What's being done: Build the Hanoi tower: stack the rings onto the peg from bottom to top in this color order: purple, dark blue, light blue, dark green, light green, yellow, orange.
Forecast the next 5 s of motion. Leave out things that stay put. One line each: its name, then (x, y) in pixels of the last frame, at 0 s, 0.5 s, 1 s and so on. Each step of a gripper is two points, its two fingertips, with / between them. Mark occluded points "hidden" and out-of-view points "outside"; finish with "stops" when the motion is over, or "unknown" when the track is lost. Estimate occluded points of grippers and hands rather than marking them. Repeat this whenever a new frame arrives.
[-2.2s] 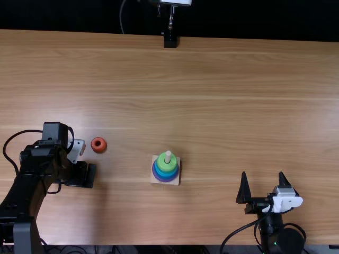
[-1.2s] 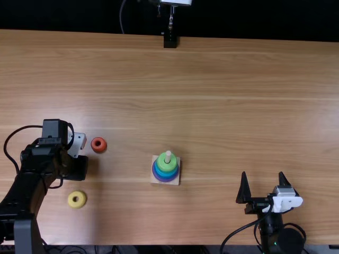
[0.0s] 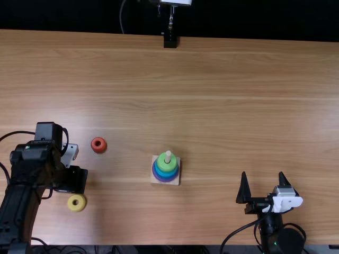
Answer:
robot's left gripper: (51, 184)/(82, 187) (48, 195)/(82, 198) (43, 192)/(79, 195) (47, 188)/(81, 190) (55, 191)/(87, 193) (59, 195)/(91, 198) (59, 200)/(91, 203) (65, 201)/(85, 203) (76, 183)/(93, 187) (92, 165)/(110, 169) (124, 144)/(143, 149)

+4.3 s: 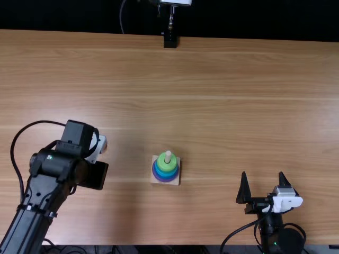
robot's left gripper: (85, 173)/(103, 176) (108, 152)/(127, 157) (138, 140)/(156, 146) (152, 143)/(171, 149) (158, 148)/(177, 154) (160, 148)/(178, 155) (160, 149)/(178, 155) (159, 151)/(178, 157) (155, 132)/(184, 139) (114, 106)/(145, 110) (80, 132)/(111, 138)

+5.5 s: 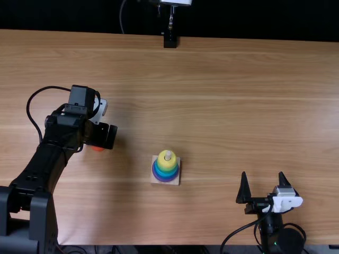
robot's left gripper: (81, 132)/(111, 137) (81, 142)/(111, 148) (85, 145)/(108, 149) (89, 147)/(102, 150) (92, 150)/(100, 151) (84, 151)/(106, 155) (83, 140)/(110, 144) (83, 134)/(112, 140) stops

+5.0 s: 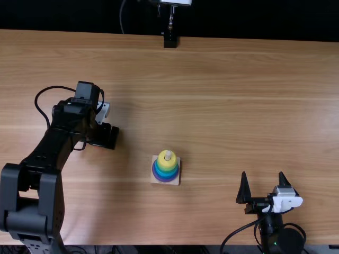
robot's left gripper: (83, 136)/(112, 142) (83, 140)/(112, 145) (91, 142)/(104, 145) (89, 147)/(103, 150) (88, 148)/(103, 152) (107, 150)/(122, 156) (132, 147)/(147, 154) (148, 146)/(163, 153) (155, 149)/(171, 156) (158, 151)/(174, 158) (157, 153)/(177, 161)

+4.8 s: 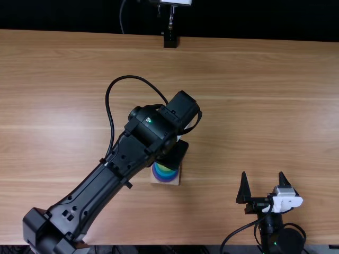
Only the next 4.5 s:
robot's left gripper: (159, 153)/(175, 159) (152, 147)/(179, 158) (89, 89)/(127, 91) (41, 130)/(83, 128) (43, 150)/(84, 156) (46, 163)/(85, 166) (47, 167)/(86, 169) stops

